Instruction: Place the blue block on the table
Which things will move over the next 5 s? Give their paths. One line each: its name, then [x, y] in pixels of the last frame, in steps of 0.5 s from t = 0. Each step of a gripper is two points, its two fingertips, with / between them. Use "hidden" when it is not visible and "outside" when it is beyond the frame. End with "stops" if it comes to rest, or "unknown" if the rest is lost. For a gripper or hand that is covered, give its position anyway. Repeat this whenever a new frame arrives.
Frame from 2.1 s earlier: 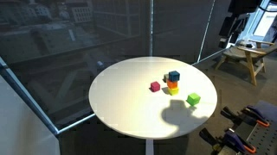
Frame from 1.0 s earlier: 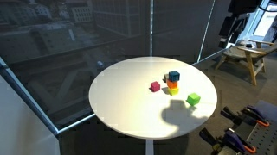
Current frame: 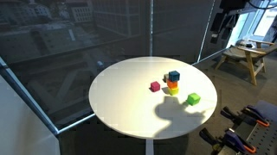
gripper: [224, 40]/[213, 44] [211, 36]/[200, 39] [198, 37]/[187, 40] [191, 44]/[180, 47] [186, 47]/[176, 50] [182, 49]/[172, 52] [181, 54]/[172, 57] [181, 59]/[172, 62] [181, 59]/[172, 62] [180, 59]/[170, 62] [179, 63]/[169, 66]

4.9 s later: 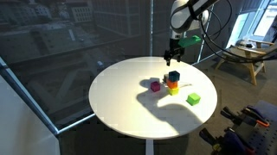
gripper: [179, 62]/[169, 66] [179, 67]/[170, 71] [180, 70]/[170, 74] [180, 71]/[171, 75] [180, 71]/[170, 75] [181, 72]/[169, 75] [180, 75]/[172, 77] [179, 75]/[173, 77] [179, 71]/[173, 73] [179, 70]/[173, 72] [176, 70]/[170, 72]

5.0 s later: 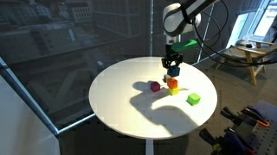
blue block: [174, 71] [172, 74] [170, 78] [169, 82] [168, 84] [167, 85] [167, 85] [164, 87] [163, 91] [162, 95] [161, 98]
gripper: [176, 70]/[170, 72] [174, 72]/[168, 75] [173, 77]/[167, 80] [171, 80]/[166, 84] [170, 82]/[165, 85] [170, 82]/[165, 85] [169, 83]/[164, 86] [165, 85]/[160, 88] [164, 88]/[160, 92] [165, 92]/[160, 96] [163, 96]/[159, 100]

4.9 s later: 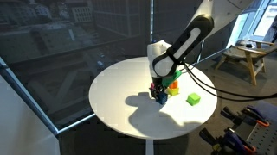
gripper: [163, 95]/[159, 99] [164, 97]/[159, 102] [165, 95]/[157, 102] [167, 95]/[159, 103] [165, 90]/[157, 98] [166, 85]/[156, 91] [171, 79]/[161, 85] [175, 74]/[165, 80] [177, 70]/[165, 76] [179, 69]/[167, 73] [182, 67]/[170, 71]

